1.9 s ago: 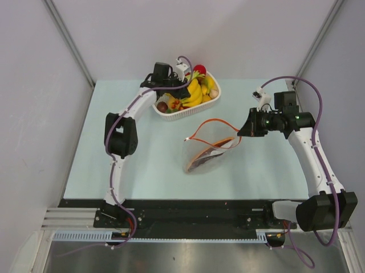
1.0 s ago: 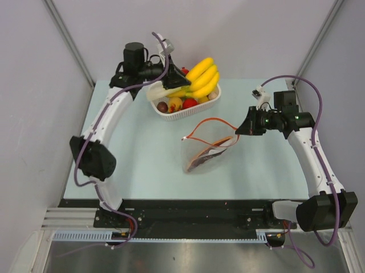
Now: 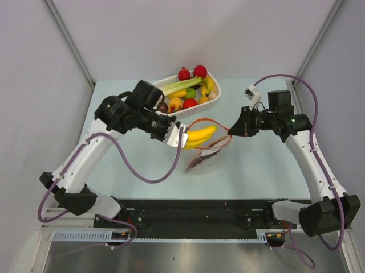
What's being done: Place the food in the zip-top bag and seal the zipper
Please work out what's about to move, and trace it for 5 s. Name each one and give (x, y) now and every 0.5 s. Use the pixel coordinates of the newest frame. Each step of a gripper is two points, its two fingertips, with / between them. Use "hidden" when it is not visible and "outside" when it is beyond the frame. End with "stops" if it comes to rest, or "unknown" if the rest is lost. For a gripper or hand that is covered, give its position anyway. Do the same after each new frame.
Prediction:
clear zip-top bag with orange zipper: (206, 145) (206, 147) (208, 145) (210, 144) (212, 142) (213, 142) (213, 142) (211, 140) (206, 136) (200, 133) (203, 135)
bunch of yellow bananas: (198, 137) (200, 141) (203, 141) (206, 136) (207, 132) (207, 132) (206, 132) (206, 134) (206, 118) (194, 134) (197, 139)
brown and orange meat slab: (208, 154) (208, 156) (210, 152) (212, 149) (214, 148) (214, 148) (214, 148) (213, 148) (210, 142) (205, 141) (207, 144)
robot's left gripper: (181, 134)/(179, 138) (189, 135)/(187, 139) (198, 135)/(195, 139) (205, 124)/(198, 132) (183, 97)/(184, 118) (181, 134)/(188, 137) (195, 120)/(198, 123) (202, 123)/(202, 123) (214, 103)/(214, 103) (201, 118)/(202, 119) (177, 105)/(195, 111)
robot's right gripper: (228, 132)/(228, 132) (222, 137)/(222, 137) (222, 137)/(222, 137) (221, 137)/(221, 137) (229, 131)/(229, 131) (229, 132)/(229, 132) (226, 133)/(226, 133) (226, 132)/(226, 132) (222, 130)/(222, 130) (222, 124)/(222, 124) (226, 127)/(226, 127)

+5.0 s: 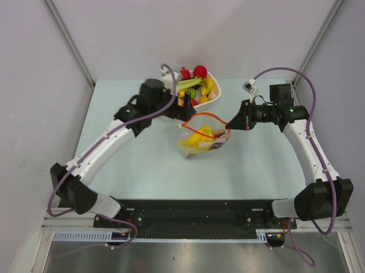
leafy sprig of small red-orange fruits: hidden (173, 107) (173, 107) (172, 107) (176, 99) (204, 105) (204, 132) (201, 143) (206, 143) (209, 143) (210, 143)
yellow mango: (178, 94) (178, 94) (178, 94) (178, 94) (173, 99) (172, 101) (172, 101) hidden (172, 101) stops
robot's left gripper: (177, 105)/(195, 111) (166, 86)/(181, 89) (167, 101)/(181, 103) (171, 107)/(175, 108) (173, 89)/(176, 89) (205, 96)/(207, 99) (219, 130)/(221, 132) (203, 119)/(208, 135) (174, 79)/(188, 84) (163, 101)/(167, 102) (159, 103)/(168, 104)
robot's right gripper: (226, 127)/(226, 127) (227, 131)/(227, 131) (231, 132)/(231, 132) (230, 130)/(230, 130) (229, 128)/(229, 128) (225, 122)/(225, 122) (225, 119)/(225, 119) (225, 119)/(225, 119) (226, 119)/(226, 119) (229, 118)/(229, 118) (230, 118)/(230, 118)

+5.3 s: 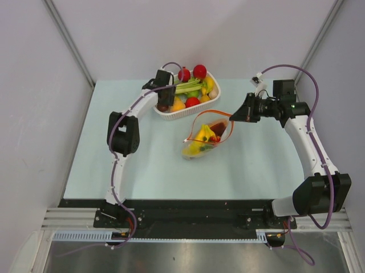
dark purple round fruit: (163, 107) (165, 107) (166, 109) (185, 105) (202, 102) hidden (221, 127) (221, 127) (222, 127) stops
robot's left gripper: (158, 102)/(169, 104) (161, 104)/(173, 106) (162, 107)/(172, 108) (166, 90)/(176, 93) (212, 111)/(215, 122) (217, 121)/(223, 136) (194, 97)/(201, 115) (169, 99)/(179, 109) (166, 98)/(180, 101) (177, 97)/(188, 101) (158, 98)/(161, 104)

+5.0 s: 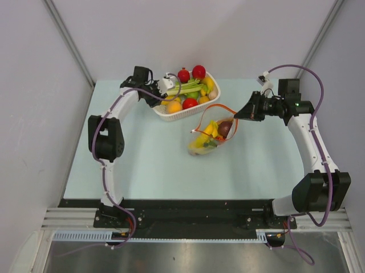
yellow mango: (171, 101) (171, 101) hidden hidden hidden hidden (180, 95) (214, 109) (221, 120) (216, 130) (214, 136)
robot's left gripper: (158, 98)/(161, 104) (166, 101)/(166, 106) (165, 91)/(167, 104) (168, 96)/(168, 108) (169, 101)/(168, 107) (165, 96)/(165, 102) (167, 93)/(168, 100) (214, 102)/(215, 110) (209, 128)/(212, 132) (205, 113)/(212, 128) (179, 129)/(183, 143)

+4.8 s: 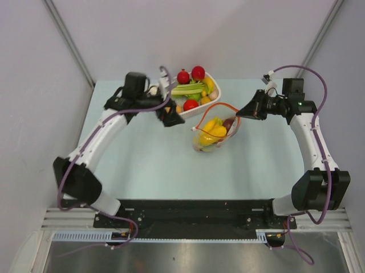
clear zip-top bag with orange zipper: (216, 127) (216, 127) (217, 127) (218, 127) (218, 127) (217, 130) (216, 134) (215, 137) (215, 138) (214, 139) (211, 138)
bunch of yellow bananas: (209, 130) (210, 130) (211, 130) (212, 130) (212, 130) (211, 132) (208, 136) (206, 138) (205, 139) (204, 139) (199, 137)
leafy sprig of small red-orange fruits: (212, 142) (212, 142) (213, 143) (213, 143) (213, 143) (209, 143) (202, 145) (198, 146) stops
dark purple round fruit: (228, 125) (229, 125) (230, 125) (230, 125) (231, 126) (230, 129) (229, 135) (228, 139) (227, 142) stops
yellow mango: (214, 135) (214, 136) (216, 137) (217, 137) (218, 138) (216, 139) (214, 142) (212, 145) stops
brown and orange meat slab: (216, 136) (216, 136) (216, 137) (217, 137) (217, 137) (216, 139) (213, 141) (212, 143) (211, 144) (210, 144) (204, 143)
robot's left gripper: (179, 108)/(186, 122) (187, 128)/(191, 141) (202, 131)/(202, 132) (202, 126)/(204, 135) (204, 132)/(204, 135) (203, 131)/(203, 131) (201, 133)/(201, 133) (201, 133)/(201, 133) (201, 135)/(201, 135) (200, 134)/(200, 134) (201, 128)/(201, 128)
robot's right gripper: (237, 114)/(237, 114) (237, 114)/(237, 114) (238, 115)/(238, 115) (239, 115)/(239, 115) (239, 116)/(239, 116) (241, 112)/(249, 114) (213, 115)/(217, 107) (201, 133)/(203, 123) (198, 134)/(199, 126) (199, 131)/(199, 130) (206, 128)/(206, 127)

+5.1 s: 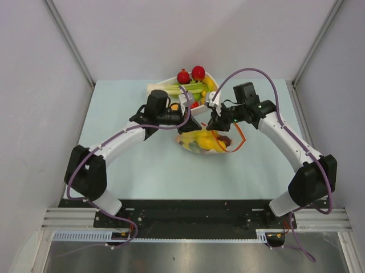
clear zip-top bag with orange zipper: (210, 138) (213, 142) (213, 142) (214, 143) (211, 140) (206, 130) (209, 137) (198, 170) (198, 172) (197, 167) (197, 167)
bunch of yellow bananas: (198, 137) (202, 143) (202, 143) (202, 144) (201, 142) (195, 132) (197, 138) (187, 174) (188, 177) (189, 167) (189, 167)
leafy sprig of small red-orange fruits: (196, 147) (205, 152) (205, 152) (205, 152) (203, 148) (197, 138) (198, 145) (191, 175) (187, 167) (183, 158) (183, 158)
yellow mango: (211, 143) (221, 144) (221, 145) (221, 145) (219, 140) (212, 129) (212, 136) (205, 163) (202, 158) (200, 154) (200, 154)
brown and orange meat slab: (203, 143) (205, 148) (205, 148) (205, 150) (204, 148) (201, 139) (204, 143) (195, 184) (196, 186) (194, 176) (194, 176)
robot's left gripper: (201, 127)/(201, 127) (198, 116)/(200, 121) (209, 126)/(209, 134) (210, 131)/(210, 131) (203, 121)/(203, 121) (191, 108)/(191, 108) (187, 113)/(187, 113) (181, 145)/(181, 145) (175, 144)/(175, 144) (156, 128)/(169, 132) (128, 96)/(145, 99)
robot's right gripper: (207, 128)/(208, 127) (215, 131)/(216, 130) (213, 132)/(213, 131) (213, 133)/(213, 132) (220, 130)/(220, 129) (238, 132)/(239, 132) (246, 137)/(246, 136) (242, 163)/(242, 162) (233, 156)/(233, 156) (227, 145)/(236, 136) (252, 118)/(265, 118)

